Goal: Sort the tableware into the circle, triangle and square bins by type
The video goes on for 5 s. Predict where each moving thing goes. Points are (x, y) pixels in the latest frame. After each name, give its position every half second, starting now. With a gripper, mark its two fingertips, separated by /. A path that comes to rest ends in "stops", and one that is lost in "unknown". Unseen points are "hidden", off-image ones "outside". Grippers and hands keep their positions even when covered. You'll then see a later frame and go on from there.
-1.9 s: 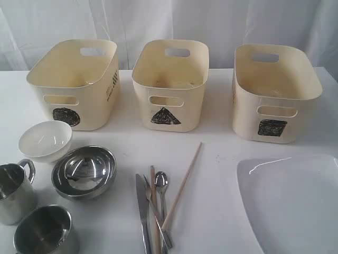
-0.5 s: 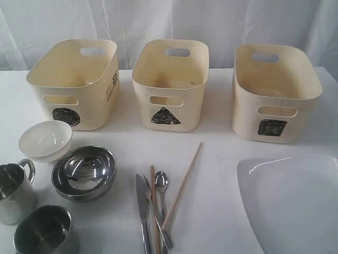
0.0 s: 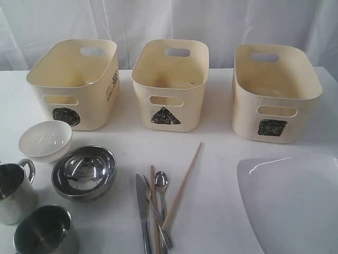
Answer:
steel mug with round handle: (13, 192) (12, 192) hidden (51, 33) (65, 44) (73, 63) (72, 80) (71, 87) stops
robot's left gripper: outside/(1, 162) outside/(11, 181) outside outside (61, 43)/(65, 45) (57, 61)/(75, 67) (43, 25)/(60, 29) (16, 124)/(18, 124) (20, 141)/(22, 141) (2, 139)/(30, 140) outside/(30, 138)

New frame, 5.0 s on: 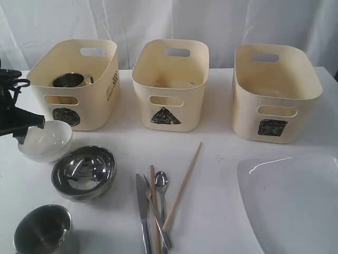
white bowl: (45, 141) (45, 141) (45, 141) (31, 150) (50, 117) (69, 84) (89, 67) (86, 81) (87, 79) stops
steel bowl: (84, 173) (84, 173) (84, 173) (84, 173) (84, 173) (84, 173) (84, 173) (84, 173) (84, 173) (79, 171) (77, 166)
robot's left gripper: outside/(30, 138) (5, 146)/(39, 143) (18, 148)/(44, 143) (6, 152)/(18, 152) (5, 3)/(11, 3) (68, 39)/(76, 41) (46, 31)/(78, 34) (16, 120)/(19, 120) (60, 156)/(62, 155) (50, 171)/(74, 166) (64, 169)/(72, 167)

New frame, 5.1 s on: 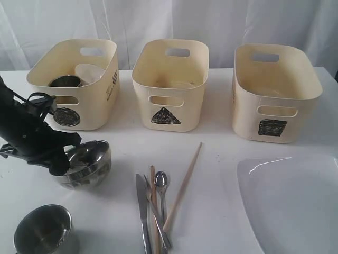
steel bowl: (81, 165) (67, 77) (69, 37) (76, 62) (78, 72) stops
steel mug with wire handle: (46, 235) (46, 235) (46, 235) (46, 235) (46, 235) (46, 235) (46, 231) (45, 185) (35, 50) (45, 26) (74, 44)
robot's left gripper: (65, 168)/(74, 166) (11, 6)/(18, 4) (62, 31)/(68, 33) (34, 6)/(66, 17) (1, 122)/(15, 122) (24, 212)/(54, 208) (27, 218)/(56, 220) (39, 227)/(44, 227) (11, 25)/(17, 25) (59, 27)/(63, 29) (52, 26)/(56, 27)

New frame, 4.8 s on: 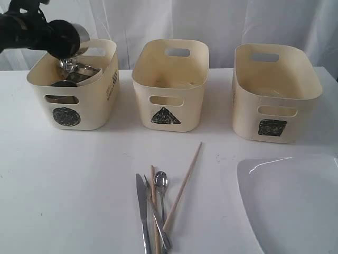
steel mug with wire handle: (68, 41) (82, 48) (88, 66) (87, 76) stops
robot's left gripper: (56, 28)/(61, 29) (73, 40)/(78, 41) (71, 33)/(100, 39) (60, 21)/(62, 22) outside outside outside outside outside outside outside

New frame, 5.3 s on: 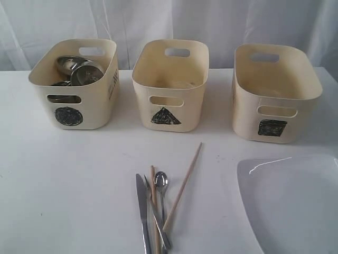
wooden chopstick: (182, 186) (182, 186) (182, 186) (182, 186) (182, 186) (182, 186) (182, 186) (187, 189) (185, 189) (185, 188) (185, 177)
robot's right gripper: outside outside (322, 29)/(322, 29) (292, 135)/(292, 135) (181, 187)/(181, 187) (167, 185)/(171, 184) (158, 196)/(180, 193) (166, 212)/(188, 211) (173, 203)/(190, 202) (182, 192)/(198, 189) (177, 187)/(192, 183)

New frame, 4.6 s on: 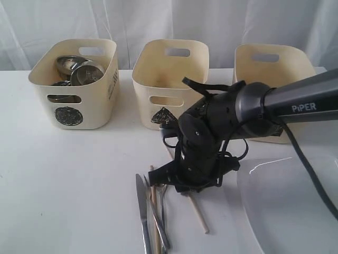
wooden chopstick: (185, 188) (185, 174) (184, 160) (184, 149) hidden hidden hidden hidden hidden hidden hidden
steel table knife: (144, 218) (144, 218) (144, 218) (144, 218) (144, 218) (144, 218) (144, 218) (144, 218) (144, 218) (136, 222) (120, 215)
steel fork: (157, 212) (157, 212) (157, 212) (157, 212) (157, 212) (157, 212) (157, 212) (157, 212) (157, 212) (166, 197) (175, 192)
steel spoon: (162, 212) (162, 212) (162, 212) (162, 212) (162, 212) (162, 212) (162, 212) (162, 212) (162, 212) (168, 216) (183, 214)
wooden chopstick: (156, 213) (156, 213) (156, 213) (156, 213) (156, 213) (156, 213) (156, 213) (156, 213) (156, 213) (158, 214) (163, 213)
robot's right gripper: (181, 190)/(196, 187) (177, 187)/(191, 183) (184, 189)/(187, 187) (165, 107)/(169, 106) (157, 16)/(160, 16) (162, 41)/(183, 39) (180, 112)/(190, 110) (115, 223)/(129, 213) (125, 253)/(151, 234) (128, 253)/(149, 238) (126, 242)/(132, 238)

